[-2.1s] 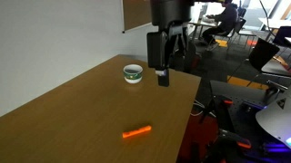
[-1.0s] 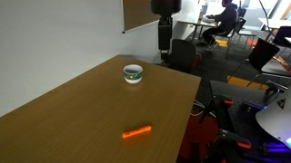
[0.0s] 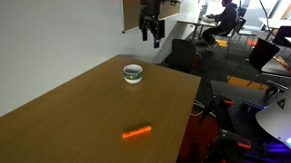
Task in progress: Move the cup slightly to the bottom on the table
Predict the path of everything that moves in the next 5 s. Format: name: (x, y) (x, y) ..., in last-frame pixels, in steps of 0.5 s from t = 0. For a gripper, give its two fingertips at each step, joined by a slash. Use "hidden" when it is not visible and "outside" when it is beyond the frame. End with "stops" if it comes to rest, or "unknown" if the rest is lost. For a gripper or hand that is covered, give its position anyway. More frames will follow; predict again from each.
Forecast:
gripper: (144, 41)/(155, 47) (140, 42)/(150, 50) (144, 42)/(152, 50) (143, 46)/(150, 55) (139, 55)/(148, 62) (137, 57)/(145, 64) (137, 63)/(145, 70) (136, 68)/(145, 74) (135, 70)/(143, 77) stops

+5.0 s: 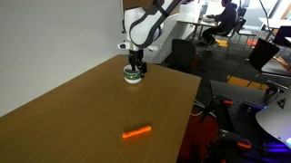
white and green cup: (133, 74) (133, 74) (133, 74) (133, 74) (133, 74) (134, 74) (135, 75) (138, 77) (143, 79) (148, 82) (152, 83)
gripper: (134, 71)/(142, 77) (135, 73)/(142, 78) (137, 76)/(140, 79) (138, 77)/(139, 78) (138, 77)/(139, 78) (138, 77)/(139, 78) (140, 78)/(141, 79) (143, 80)/(143, 81) (146, 83)/(147, 84) (154, 86)/(155, 87) (162, 89)/(164, 90)

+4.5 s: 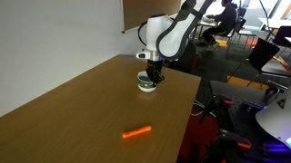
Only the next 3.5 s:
white and green cup: (147, 81) (152, 83) (156, 85) (160, 86) stops
gripper: (153, 86)/(154, 87) (162, 89)/(163, 90) (165, 90)/(169, 93) (167, 89)/(173, 93) (169, 83)/(175, 89) (169, 73)/(177, 82) (165, 57)/(171, 69) (165, 50)/(167, 62)

